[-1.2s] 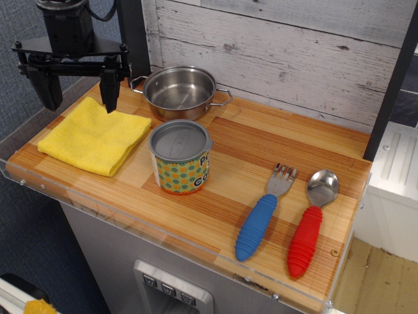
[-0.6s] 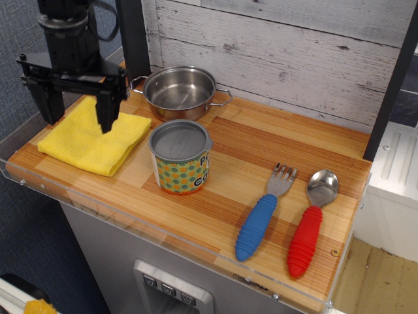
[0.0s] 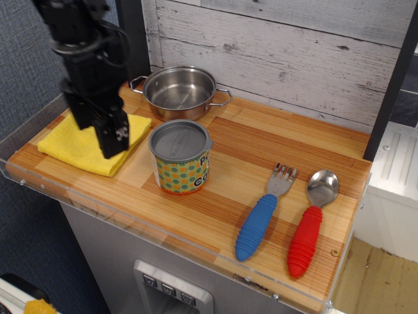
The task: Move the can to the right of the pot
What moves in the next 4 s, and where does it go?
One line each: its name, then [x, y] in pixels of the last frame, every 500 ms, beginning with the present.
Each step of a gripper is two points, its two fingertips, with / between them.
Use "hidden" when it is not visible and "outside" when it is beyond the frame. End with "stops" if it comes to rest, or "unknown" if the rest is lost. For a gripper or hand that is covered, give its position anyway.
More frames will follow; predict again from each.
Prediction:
green and orange dotted can with gray lid: [181, 157] [183, 156] [195, 149] [206, 143] [233, 134] [260, 127] [277, 128] [285, 125] [287, 122]
black robot gripper: [84, 128]/[112, 157] [116, 146]/[136, 178] [138, 143]/[159, 173] [160, 139]/[183, 168] [190, 130]/[213, 156] [218, 120]/[241, 145] [237, 118]/[260, 144] [238, 113]/[263, 140] [203, 102]/[235, 127]

